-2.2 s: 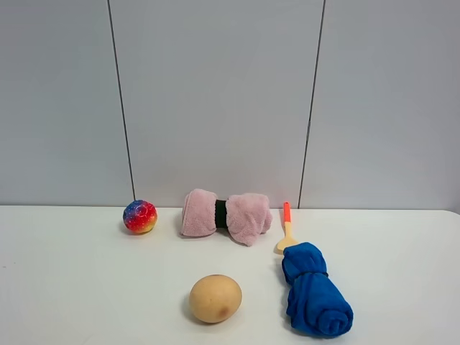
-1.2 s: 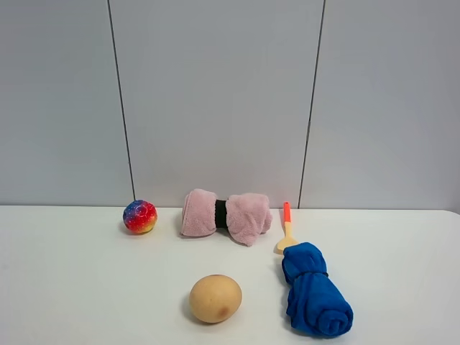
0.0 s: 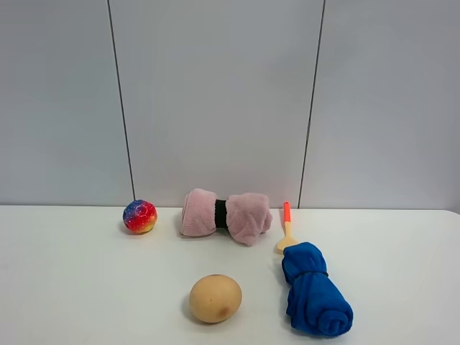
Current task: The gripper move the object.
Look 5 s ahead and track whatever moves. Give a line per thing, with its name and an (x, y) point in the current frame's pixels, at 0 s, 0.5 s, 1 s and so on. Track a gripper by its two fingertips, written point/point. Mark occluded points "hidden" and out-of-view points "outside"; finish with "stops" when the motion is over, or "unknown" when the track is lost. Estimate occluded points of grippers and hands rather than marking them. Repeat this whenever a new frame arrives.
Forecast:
rolled pink towel with black band: (226, 216) (226, 216) (226, 216) (226, 216) (226, 216) (224, 213) (201, 193) (122, 160) (76, 230) (66, 284) (68, 296)
black robot gripper: outside outside (241, 174)/(237, 166) (232, 206)/(230, 195) (232, 221)/(230, 210) (230, 227)/(229, 215) (207, 202)/(204, 189) (150, 152)/(131, 136) (109, 209)/(86, 195) (99, 262)/(76, 247) (100, 276)/(75, 261)

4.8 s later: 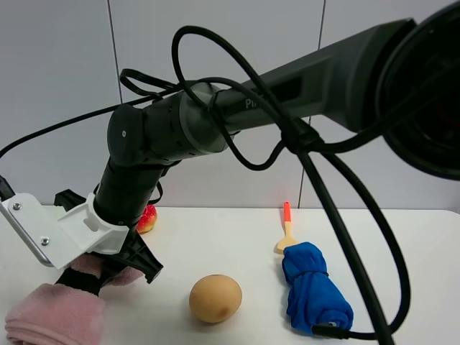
rolled pink towel with black band: (68, 305) (69, 282) (105, 267) (135, 263) stops
black robot gripper: (100, 285)/(78, 270) (99, 264)/(71, 248) (114, 190)/(77, 183) outside outside outside outside outside outside outside outside

